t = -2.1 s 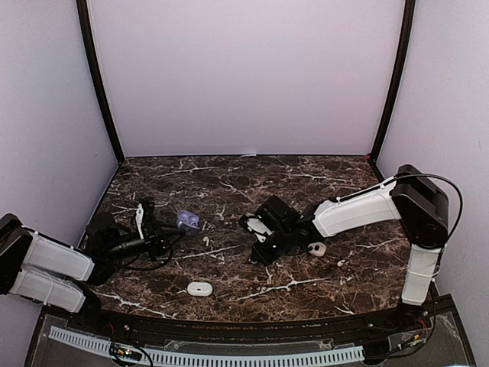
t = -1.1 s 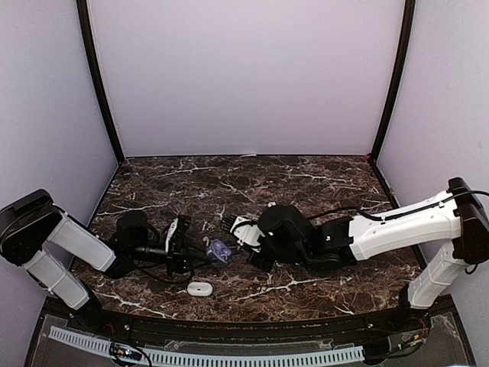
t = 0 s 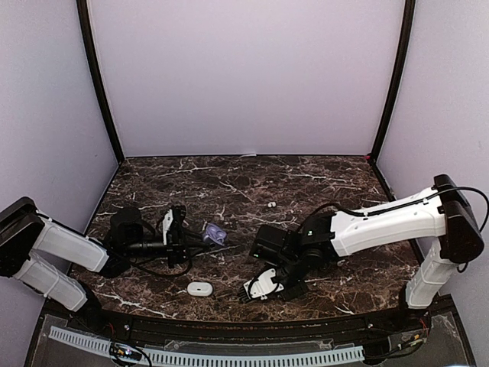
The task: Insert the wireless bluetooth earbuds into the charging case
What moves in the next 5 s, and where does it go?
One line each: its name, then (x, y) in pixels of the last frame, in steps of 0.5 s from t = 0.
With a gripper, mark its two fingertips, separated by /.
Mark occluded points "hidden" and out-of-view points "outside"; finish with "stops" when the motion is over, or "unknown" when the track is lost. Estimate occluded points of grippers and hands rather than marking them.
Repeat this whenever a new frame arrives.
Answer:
purple charging case: (215, 234) (213, 233) (211, 231) (209, 230) (216, 236) (225, 243) (248, 255) (264, 263) (269, 268) (274, 272) (257, 264)
white oval earbud case: (199, 288) (199, 288) (199, 288) (199, 288) (199, 288) (199, 288) (199, 288) (199, 288) (199, 289) (199, 290) (187, 288)
robot's left gripper: (206, 239)/(208, 246) (202, 235)/(204, 242) (200, 235)/(202, 242) (200, 235)/(202, 242) (202, 238)/(203, 246) (215, 246)/(215, 253) (240, 259)/(240, 266) (255, 267)/(256, 273) (264, 274)/(266, 280) (265, 275)/(267, 280) (252, 275)/(254, 279)
robot's right gripper: (274, 292)/(273, 290) (282, 287)/(280, 284) (282, 287)/(273, 274) (271, 265)/(269, 244) (293, 259)/(304, 250) (277, 257)/(284, 251) (294, 273)/(300, 270) (295, 282)/(299, 280) (296, 279)/(300, 278) (296, 279)/(300, 277) (294, 284)/(298, 282)

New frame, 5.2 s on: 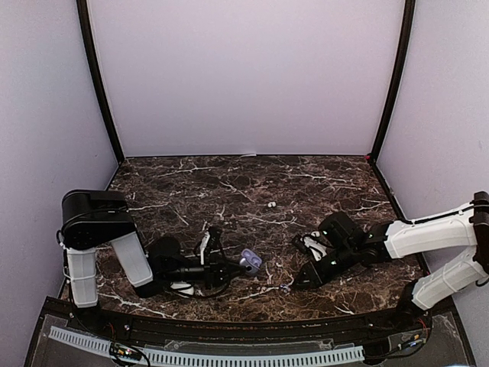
purple charging case: (251, 261) (234, 245) (229, 244) (226, 245) (223, 243) (216, 236) (210, 231) (209, 231) (210, 233) (211, 235) (212, 237)
purple earbud: (285, 288) (285, 288) hidden hidden hidden hidden hidden hidden hidden hidden (262, 248)
robot's left gripper: (242, 265)/(244, 269) (225, 248)/(227, 252) (218, 249)/(221, 254) (217, 251)/(220, 256) (216, 250)/(218, 255) (207, 240)/(210, 245) (201, 236)/(206, 241) (201, 237)/(206, 241) (202, 239)/(206, 243) (204, 241)/(207, 246) (204, 242)/(208, 247)
robot's right gripper: (294, 286)/(298, 284) (283, 282)/(289, 280) (277, 284)/(284, 281) (276, 289)/(283, 285) (276, 283)/(281, 280) (268, 258)/(273, 255) (265, 246)/(271, 243) (260, 250)/(267, 247) (259, 250)/(264, 248) (268, 238)/(271, 237) (261, 238)/(267, 234)

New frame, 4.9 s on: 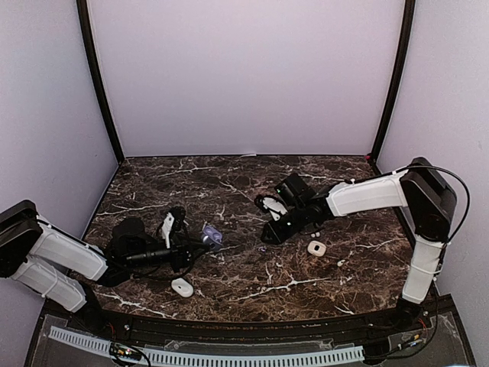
purple charging case: (212, 237) (206, 235) (191, 228) (185, 229) (186, 231) (187, 233) (189, 234) stops
robot's left gripper: (204, 242)/(208, 247) (203, 241)/(207, 246) (185, 235)/(190, 239) (179, 236)/(184, 240) (180, 237)/(185, 241) (180, 239)/(185, 243) (181, 241)/(186, 245) stops
robot's right gripper: (263, 240)/(268, 236) (260, 239)/(266, 235) (242, 238)/(248, 234) (248, 249)/(253, 245) (257, 252)/(263, 248) (264, 252)/(269, 248) (257, 244)/(260, 242) (262, 251)/(265, 248) (271, 253)/(274, 251) (276, 257)/(279, 255) (272, 258)/(287, 249)

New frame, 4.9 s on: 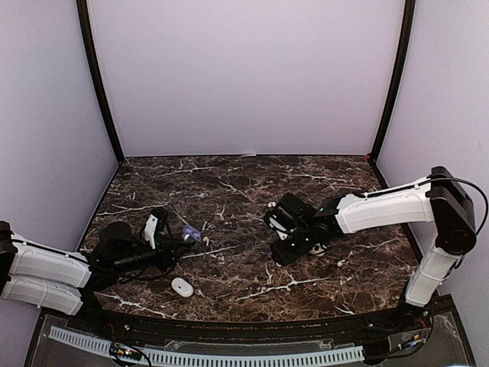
robot's right gripper: (274, 258)/(287, 250) (270, 258)/(284, 250) (282, 251)/(293, 245) (292, 248)/(303, 242) (299, 249)/(311, 242) (301, 231)/(307, 229) (300, 240)/(307, 238) (296, 242)/(302, 240) (292, 243)/(298, 241) (295, 241)/(301, 239) (297, 245)/(304, 242)

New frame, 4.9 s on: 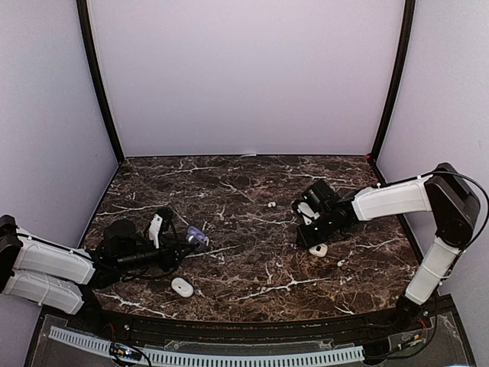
purple charging case: (196, 236) (196, 237) (197, 237) (199, 237) (199, 237) (199, 237) (199, 237) (200, 239) (200, 241) (204, 242) (209, 245)
purple earbud: (296, 245) (294, 245) (291, 245) (291, 245) (291, 245) (291, 245) (291, 245) (288, 251) (287, 257) stops
robot's left gripper: (189, 242)/(193, 246) (189, 243)/(194, 247) (189, 243)/(194, 247) (190, 242)/(195, 246) (190, 242)/(195, 246) (191, 243)/(195, 247) (191, 242)/(195, 247) (191, 243)/(195, 247) (192, 245)/(196, 249) (195, 245)/(199, 249) (201, 251)/(205, 255)
robot's right gripper: (298, 243)/(304, 241) (295, 245)/(301, 242) (292, 244)/(298, 241) (292, 243)/(299, 240) (293, 240)/(300, 238) (290, 236)/(297, 234) (289, 242)/(296, 240) (285, 246)/(292, 243) (285, 253)/(291, 250) (284, 259)/(291, 256) (284, 258)/(289, 256)

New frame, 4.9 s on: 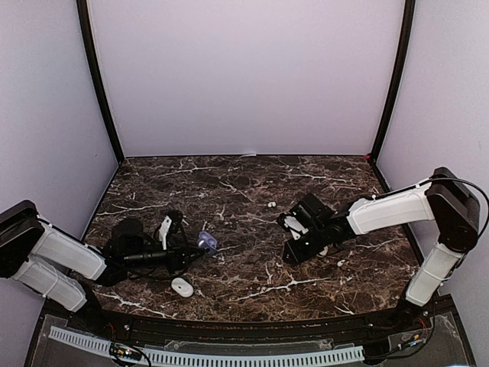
purple charging case: (207, 243) (215, 249) (220, 255) (219, 262) (221, 268) (221, 274) (221, 282) (222, 269) (223, 255) (224, 249) (224, 249)
robot's left gripper: (199, 247)/(203, 251) (211, 258)/(215, 261) (213, 258)/(216, 261) (211, 265)/(214, 270) (213, 272)/(215, 278) (212, 275)/(213, 282) (212, 282)/(212, 291) (215, 266)/(213, 276) (214, 252)/(213, 262) (215, 248)/(215, 258) (216, 248)/(215, 259)
robot's right gripper: (284, 259)/(290, 256) (286, 248)/(290, 246) (287, 252)/(294, 248) (290, 254)/(298, 250) (295, 268)/(303, 264) (286, 267)/(292, 258) (286, 286)/(285, 274) (292, 283)/(290, 274) (288, 264)/(293, 256) (297, 268)/(304, 268) (293, 268)/(299, 268)

